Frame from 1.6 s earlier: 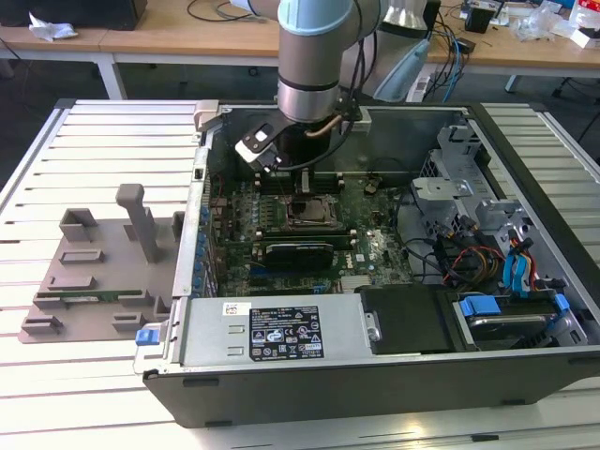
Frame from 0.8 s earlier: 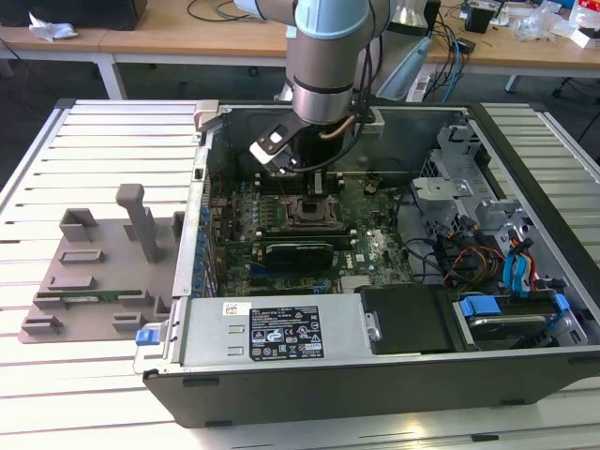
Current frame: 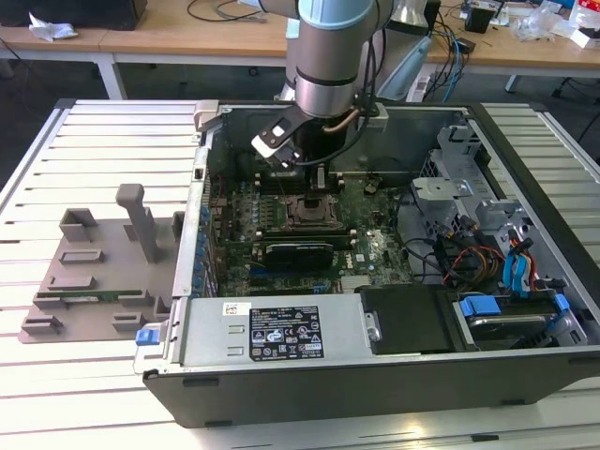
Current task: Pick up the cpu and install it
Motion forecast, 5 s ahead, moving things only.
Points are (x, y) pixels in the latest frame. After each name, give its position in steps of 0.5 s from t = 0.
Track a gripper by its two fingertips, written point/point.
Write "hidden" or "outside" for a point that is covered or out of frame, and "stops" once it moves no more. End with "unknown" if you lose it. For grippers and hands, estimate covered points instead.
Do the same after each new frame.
gripper: (311, 205)/(311, 205) (312, 196)/(312, 195) (313, 189)/(313, 189) (313, 185)/(313, 185) stops

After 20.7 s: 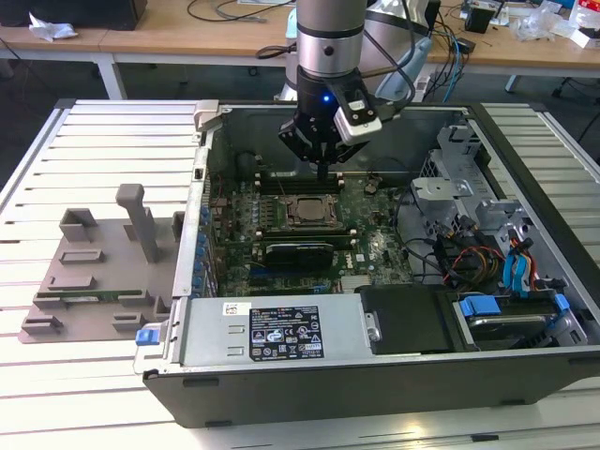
gripper: (322, 180)/(322, 180) (322, 181)/(322, 181) (323, 180)/(322, 180) (323, 180)/(322, 180) (323, 180)/(323, 180) (323, 180)/(323, 180) (315, 180)/(315, 180) (308, 181)/(308, 181) (304, 181)/(303, 181) (301, 179)/(300, 179) (297, 179)/(297, 179)

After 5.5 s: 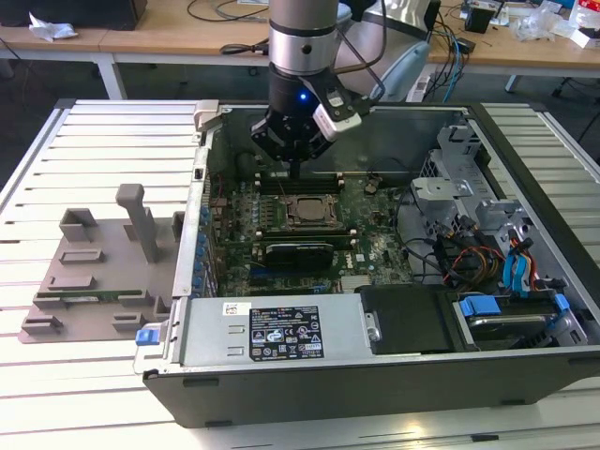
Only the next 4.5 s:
thin metal CPU socket lever: (281, 187) (281, 187) (281, 187) (281, 187) (281, 187) (283, 186) (284, 185) (286, 185) (297, 186) (305, 188)
gripper: (293, 179)/(292, 179) (286, 179)/(286, 179) (277, 179)/(277, 179) (266, 175)/(266, 175) (265, 171)/(265, 171) (269, 171)/(269, 171) (274, 171)/(274, 171) (280, 171)/(280, 171) (285, 171)/(284, 171) (289, 171)/(289, 171)

